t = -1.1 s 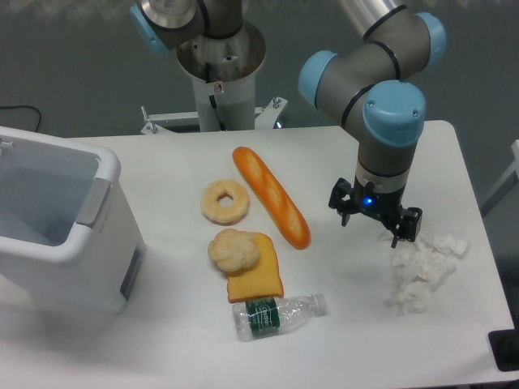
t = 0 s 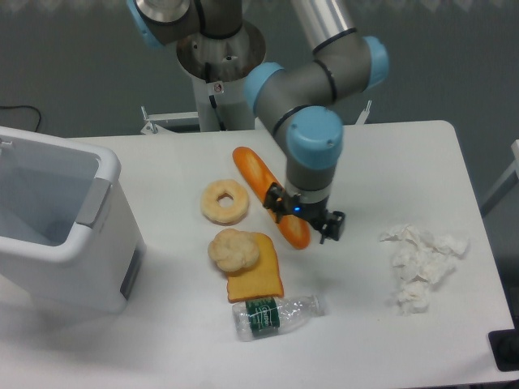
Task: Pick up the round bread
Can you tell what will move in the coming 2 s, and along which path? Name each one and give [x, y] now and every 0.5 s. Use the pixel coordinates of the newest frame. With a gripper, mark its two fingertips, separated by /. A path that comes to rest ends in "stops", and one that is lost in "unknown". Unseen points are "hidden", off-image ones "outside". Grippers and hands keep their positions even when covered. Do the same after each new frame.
round bread bun: [234, 250] [234, 250] [240, 252] [255, 255] [269, 258]
black robot gripper: [277, 222]/[322, 242] [247, 233]/[290, 252] [238, 242]/[275, 257] [258, 247]/[282, 257] [278, 253]/[290, 257]

